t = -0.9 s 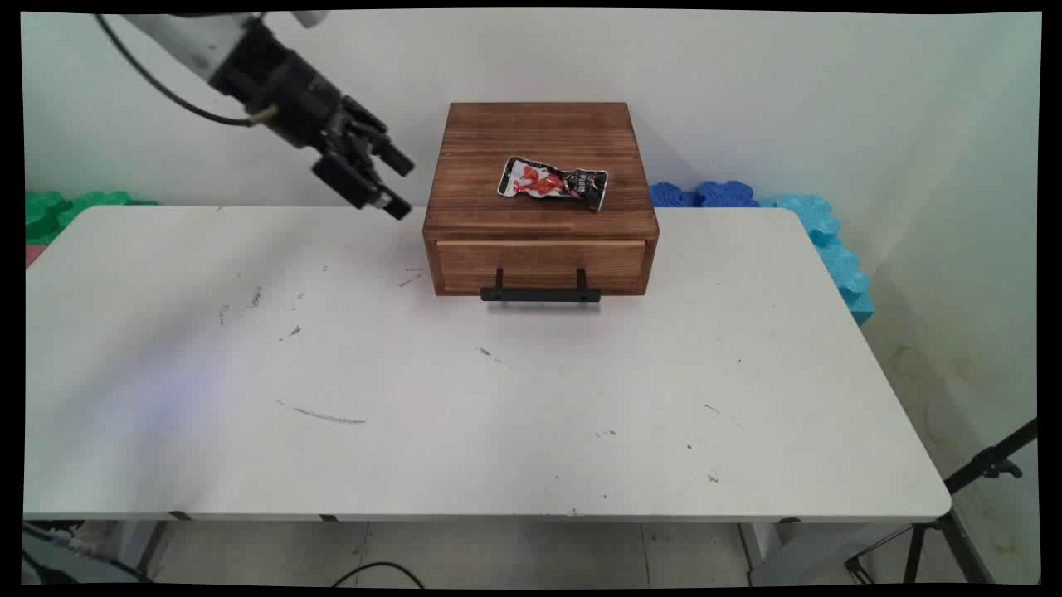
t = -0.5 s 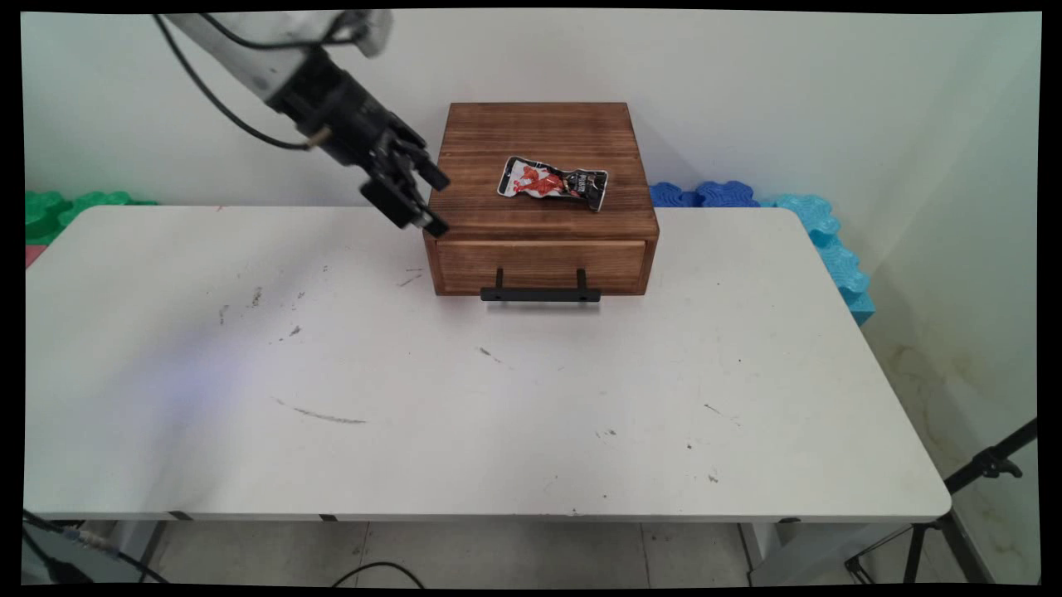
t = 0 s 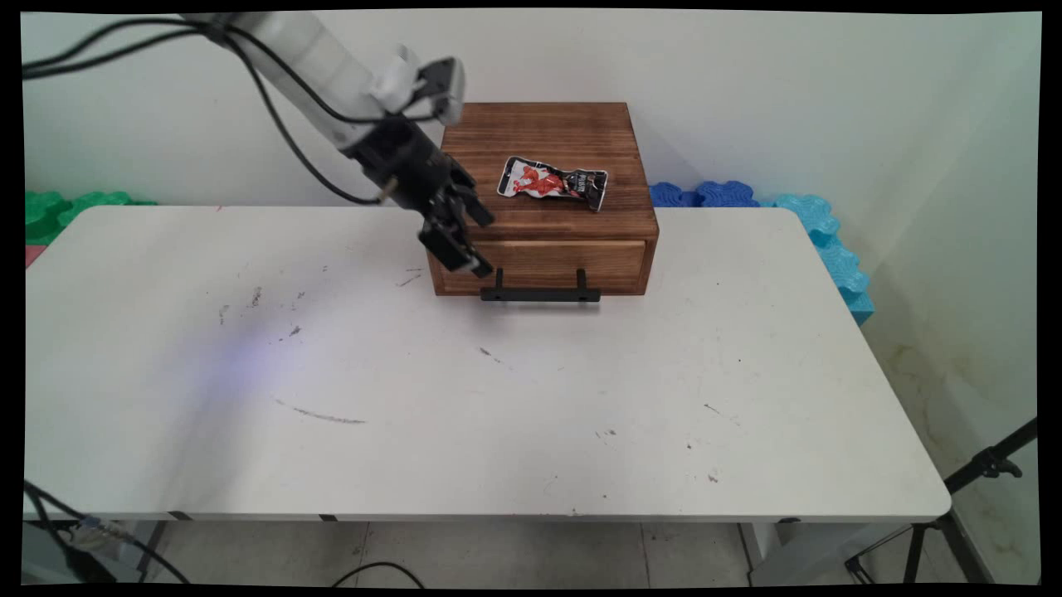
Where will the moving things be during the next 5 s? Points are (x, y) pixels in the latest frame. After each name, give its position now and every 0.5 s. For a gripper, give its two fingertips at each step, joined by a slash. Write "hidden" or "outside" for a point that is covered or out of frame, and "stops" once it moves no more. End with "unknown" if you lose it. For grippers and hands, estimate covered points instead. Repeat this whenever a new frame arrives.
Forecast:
wooden drawer with black handle: (541, 216) (541, 216) (541, 218) (541, 221) (541, 226) (541, 240) (543, 254) (543, 266) (543, 281) (544, 298) (545, 316)
blue snack box: hidden hidden hidden hidden hidden hidden hidden (536, 260) (536, 268) (536, 285) (536, 302)
black robot gripper: (488, 272)/(489, 222) (521, 302)/(521, 252) (530, 322)/(528, 270) (539, 341)/(534, 287) (546, 361)/(540, 304) (548, 384)/(541, 324) (549, 406)/(543, 342) (548, 429)/(543, 361) (546, 452)/(542, 382) (544, 477)/(540, 405) (541, 506)/(538, 431)

